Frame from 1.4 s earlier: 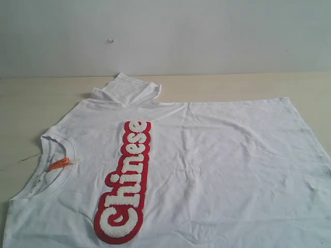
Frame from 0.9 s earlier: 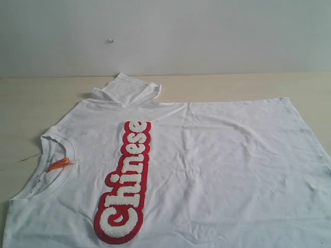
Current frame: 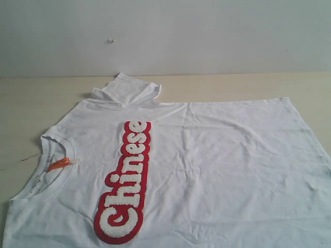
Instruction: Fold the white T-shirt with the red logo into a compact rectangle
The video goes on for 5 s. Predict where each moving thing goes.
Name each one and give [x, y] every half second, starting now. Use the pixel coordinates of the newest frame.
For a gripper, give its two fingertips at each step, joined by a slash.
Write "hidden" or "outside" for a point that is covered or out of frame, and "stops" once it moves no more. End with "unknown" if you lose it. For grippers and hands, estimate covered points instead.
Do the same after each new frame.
robot's left gripper: outside outside outside outside outside [19, 129]/[19, 129] [24, 184]/[24, 185] [30, 214]/[30, 215] [44, 181]/[26, 237] [55, 173]/[38, 241] [55, 139]/[33, 192]
robot's right gripper: outside outside outside outside outside [324, 101]/[324, 101] [293, 148]/[293, 148] [291, 176]/[291, 176] [290, 181]/[293, 127] [296, 192]/[295, 123] [296, 196]/[291, 127]

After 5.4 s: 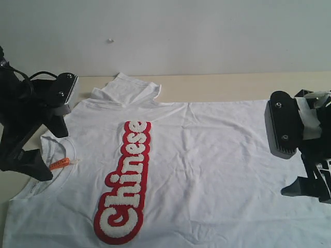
robot's left gripper: [65, 137]/[50, 179] [68, 101]/[66, 146] [73, 98]/[75, 141] [49, 136]/[34, 175] [61, 145]/[47, 180] [65, 153]/[52, 187] [63, 152]/[54, 185] [63, 134]/[53, 171] [71, 142]/[65, 178] [71, 148]/[64, 184] [68, 167]/[67, 169]
robot's right gripper: [282, 194]/[273, 135] [272, 180]/[262, 131] [263, 163]/[261, 111] [265, 172]/[260, 122] [266, 184]/[259, 133] [266, 184]/[259, 134] [264, 179]/[259, 129] [262, 174]/[258, 125] stops

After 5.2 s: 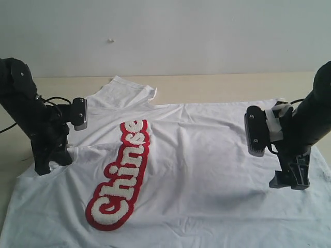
white T-shirt with red logo: [168, 177] [168, 177] [168, 177] [167, 178] [163, 173] [155, 157] [146, 142] [142, 137] [136, 142] [145, 173] [184, 210]
robot's left gripper: [67, 167]/[67, 171] [68, 164]/[67, 172] [67, 163]/[66, 172] [68, 164]/[67, 172] [57, 151]/[56, 153] [31, 120]/[31, 122] [8, 100]/[8, 103] outside outside outside outside
robot's right gripper: [270, 185]/[263, 139] [302, 185]/[288, 143] [306, 192]/[297, 153] [299, 172]/[299, 171] [308, 139]/[307, 137] [323, 109]/[323, 108] outside outside outside outside outside

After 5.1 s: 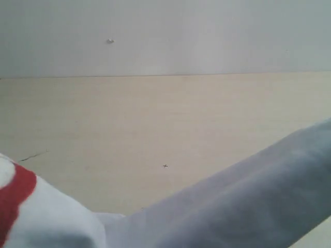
white T-shirt with red logo: [191, 217] [159, 211] [155, 190] [153, 182] [148, 185] [148, 185] [148, 185] [148, 185] [148, 185] [149, 182] [145, 168]
robot's left gripper: outside outside [8, 134]/[10, 136] [23, 130]/[26, 133] outside/[11, 121] outside [10, 158]/[11, 158] outside [2, 217]/[24, 225] [33, 204]/[52, 210] [40, 183]/[59, 188]
robot's right gripper: outside outside [295, 143]/[297, 141] [274, 140]/[283, 133] [264, 149]/[291, 124] [270, 123]/[279, 119] [260, 165]/[260, 165] [251, 179]/[251, 179] [242, 196]/[242, 196] [239, 183]/[239, 183] [239, 159]/[240, 159]

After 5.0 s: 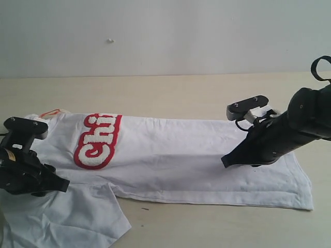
white T-shirt with red logo: [145, 168] [145, 168] [145, 168] [145, 168] [153, 166] [161, 163] [157, 161] stops
robot's left gripper: [40, 183]/[59, 188] [7, 182]/[32, 184] outside/[29, 235] outside/[30, 247] [64, 247]/[65, 247] [89, 181]/[90, 181] [66, 139]/[70, 138] [61, 143]/[81, 133] [21, 139]/[34, 135] outside/[22, 148] [31, 175]/[48, 157]
robot's right gripper: [239, 159]/[240, 159] [238, 145]/[242, 143] [237, 153]/[241, 152] [237, 154]/[241, 152] [237, 154]/[241, 152] [236, 156]/[241, 155] [235, 156]/[239, 154] stops

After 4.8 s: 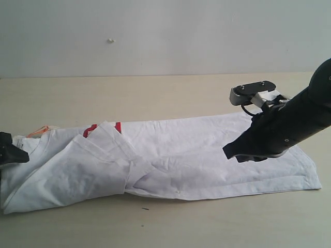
white T-shirt with red logo: [157, 161] [161, 160] [153, 159] [157, 156] [170, 153] [183, 149] [205, 150] [219, 153] [226, 158] stops
robot's left gripper: [8, 175]/[30, 157] [47, 174]/[53, 166] [37, 166]/[39, 163] [10, 145]/[12, 142] [61, 121]/[62, 118] [113, 92]/[114, 88] [169, 89]/[172, 86] [224, 101]/[227, 99] [240, 105]/[266, 88] [214, 131]/[229, 129] [232, 180]/[248, 182]
robot's right gripper: [234, 157]/[238, 156] [234, 158]/[238, 156] [234, 158]/[238, 156] [233, 157]/[237, 156] [232, 155]/[236, 154] [241, 146]/[246, 144] [281, 138]/[287, 137] [300, 128]/[305, 127] [304, 120]/[310, 119] [292, 125]/[298, 124] [273, 136]/[278, 135]

